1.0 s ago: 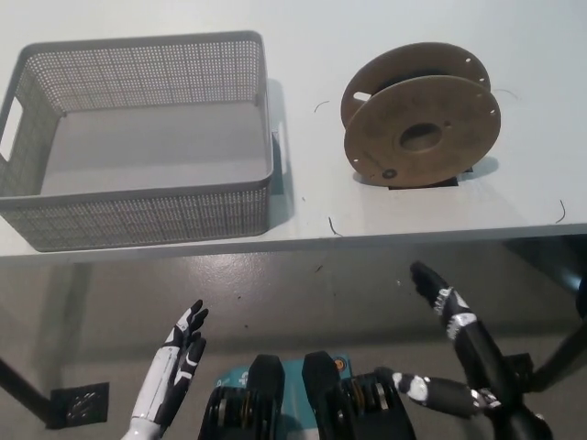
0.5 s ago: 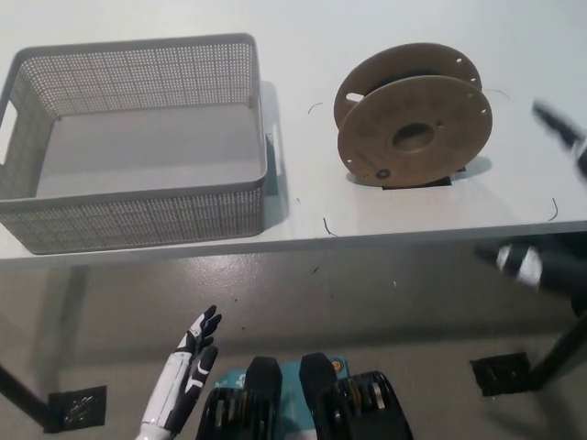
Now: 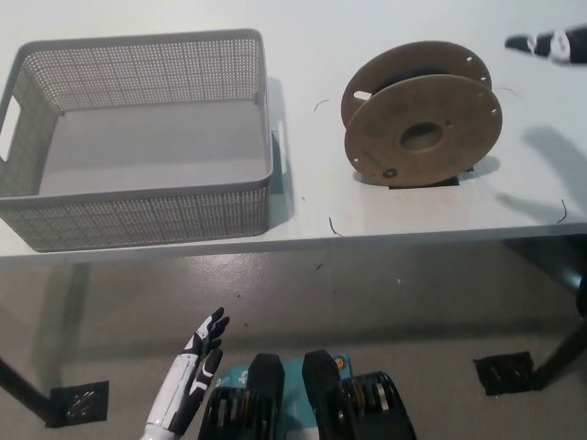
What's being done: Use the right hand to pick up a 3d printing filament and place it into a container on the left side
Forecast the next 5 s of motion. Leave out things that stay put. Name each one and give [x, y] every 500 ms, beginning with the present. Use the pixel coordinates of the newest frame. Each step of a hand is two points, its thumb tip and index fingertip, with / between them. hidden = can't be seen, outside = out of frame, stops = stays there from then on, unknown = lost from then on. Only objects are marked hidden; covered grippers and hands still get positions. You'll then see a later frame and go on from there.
brown cardboard filament spool: [421, 115] [421, 115] [421, 115] [421, 115] [421, 115] [417, 113] [402, 104] [414, 103] [421, 122] [415, 109] [381, 50]
right robot hand: [506, 43]/[564, 0] [476, 29]/[472, 0] [437, 72]/[409, 2] [411, 85]/[375, 11] [425, 104]/[392, 34] [417, 111]/[389, 40] [379, 90]/[382, 28] [404, 64]/[433, 19] [448, 79]/[470, 99] [465, 83]/[440, 128] [440, 26]/[396, 71]

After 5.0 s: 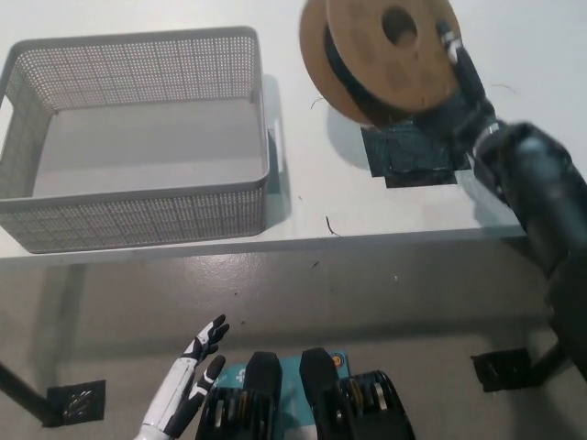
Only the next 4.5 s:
brown cardboard filament spool: [381, 50] [285, 3] [183, 34] [100, 129] [105, 148] stops
left robot hand: [222, 357]/[224, 316] [226, 361]/[227, 320] [229, 365]/[231, 323] [237, 360]/[240, 318] [241, 359]/[246, 316] [240, 359]/[245, 317] [240, 362]/[245, 321] stops
right robot hand: [440, 26]/[396, 71] [335, 0]/[298, 14] [225, 0]/[209, 23] [150, 10]/[186, 2] [174, 0]/[216, 0] outside [408, 15]/[449, 0] [420, 210]/[444, 99] [382, 361]/[425, 238] [365, 424]/[423, 297]

